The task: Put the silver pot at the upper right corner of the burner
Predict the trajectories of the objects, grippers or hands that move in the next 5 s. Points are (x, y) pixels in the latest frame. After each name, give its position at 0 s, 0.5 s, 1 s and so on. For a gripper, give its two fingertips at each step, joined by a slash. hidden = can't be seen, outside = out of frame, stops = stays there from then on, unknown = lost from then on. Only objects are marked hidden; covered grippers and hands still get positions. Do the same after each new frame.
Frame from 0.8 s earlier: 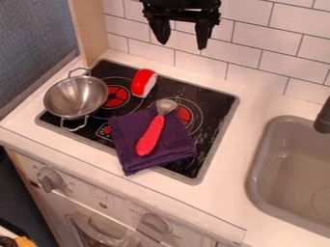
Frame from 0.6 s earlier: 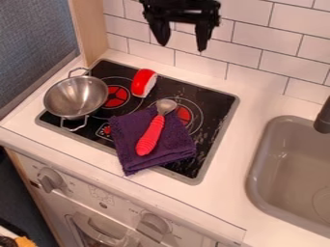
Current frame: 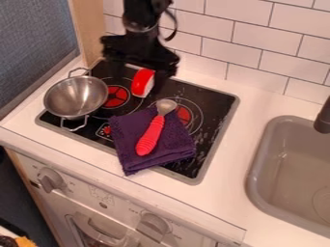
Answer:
silver pot: (76, 98) (76, 98) (76, 98) (70, 98) (61, 98) (59, 95) (57, 80) (131, 69) (183, 67) (202, 78) (221, 89)
black robot gripper: (115, 79)/(155, 93) (96, 97)/(139, 109) (81, 100)/(122, 111) (76, 103)/(103, 109) (77, 105)/(82, 104) (78, 103)/(84, 102) (80, 89)/(87, 90) (151, 81)/(158, 83) (199, 79)/(209, 85) (212, 87)/(230, 100) (224, 95)/(250, 115)

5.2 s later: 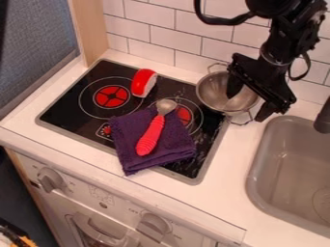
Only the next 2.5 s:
black robot gripper: (229, 98)/(258, 121) (230, 69)/(263, 92) (233, 46)/(270, 65) (231, 36)/(268, 54) (230, 34)/(268, 52) (230, 34)/(268, 52)

